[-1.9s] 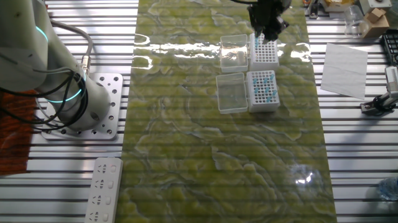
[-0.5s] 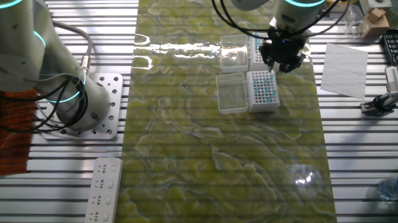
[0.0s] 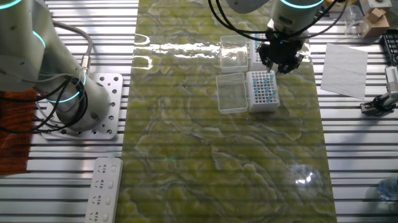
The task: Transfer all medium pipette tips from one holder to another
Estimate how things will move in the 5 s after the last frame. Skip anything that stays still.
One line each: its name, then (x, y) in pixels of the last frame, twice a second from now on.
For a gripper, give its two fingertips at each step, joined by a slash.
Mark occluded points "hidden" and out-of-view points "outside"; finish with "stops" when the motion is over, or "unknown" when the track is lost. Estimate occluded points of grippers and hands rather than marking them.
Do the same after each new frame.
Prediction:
blue pipette tip: (271, 78) (271, 78) (271, 78) (271, 78) (271, 78) (270, 77) (268, 64) (264, 53) (261, 49) (257, 45) (257, 45)
gripper: (271, 72)/(277, 74) (270, 71)/(277, 75) (268, 70)/(280, 76) (267, 73)/(279, 78) (267, 76)/(275, 79) (270, 76)/(273, 78) (271, 58)/(273, 59) (268, 45)/(269, 46) (263, 41)/(265, 42) (260, 39)/(261, 40) (259, 41)/(260, 42)

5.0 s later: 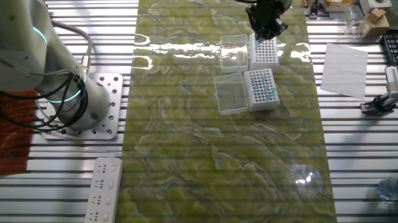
gripper: (259, 41)/(260, 42) (258, 40)/(260, 41) (258, 41)/(259, 42) (259, 42)/(260, 43) (258, 45)/(261, 46) (252, 51)/(263, 57) (244, 66)/(255, 73) (244, 73)/(255, 79) (248, 76)/(253, 79) (248, 75)/(253, 78) (246, 76)/(257, 81)

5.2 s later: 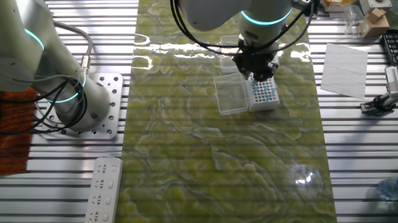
blue pipette tip: (253, 81) (251, 80) (253, 72) (255, 61) (258, 51) (259, 49) (261, 49) (260, 50) (258, 52) stops
gripper: (248, 78)/(257, 82) (250, 78)/(255, 81) (257, 69)/(258, 70) (260, 52)/(262, 53) (260, 46)/(262, 47) (262, 43)/(263, 44) (264, 44)/(265, 44) (262, 44)/(264, 45) (261, 45)/(262, 46) (260, 48)/(261, 49) (257, 52)/(267, 57)

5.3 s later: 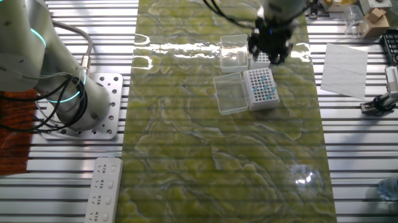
blue pipette tip: (263, 79) (263, 79) (263, 79) (261, 79) (261, 79) (261, 79) (261, 79) (266, 78) (269, 71) (272, 62) (273, 56)
gripper: (257, 63)/(269, 69) (258, 72)/(270, 77) (257, 75)/(269, 80) (261, 79)/(263, 80) (261, 79)/(263, 80) (261, 79)/(263, 80) (261, 79)/(263, 80) (266, 76)/(269, 77) (272, 72)/(274, 73) (274, 57)/(276, 58) (276, 50)/(277, 50)

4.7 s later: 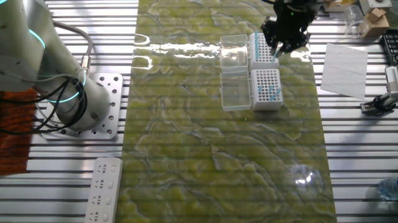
gripper: (275, 53)/(277, 54) (276, 49)/(277, 50) (274, 48)/(276, 49) (271, 49)/(273, 50) (272, 50)/(273, 51) (271, 50)/(273, 51) (269, 52)/(271, 53) (267, 56)/(274, 59) (265, 74)/(277, 78) (258, 81)/(271, 85) (255, 83)/(267, 88)

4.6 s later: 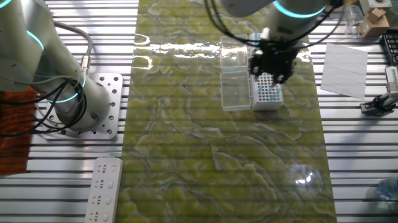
blue pipette tip: (260, 89) (260, 89) (259, 89) (265, 84) (272, 74) (275, 57) (272, 44) (271, 41) (271, 42) stops
gripper: (256, 81)/(269, 86) (254, 84)/(266, 88) (256, 87)/(263, 89) (263, 84)/(265, 85) (276, 68)/(277, 68) (277, 50)/(278, 51) (274, 36)/(276, 37) (273, 35)/(274, 36) (272, 39)/(273, 40) stops

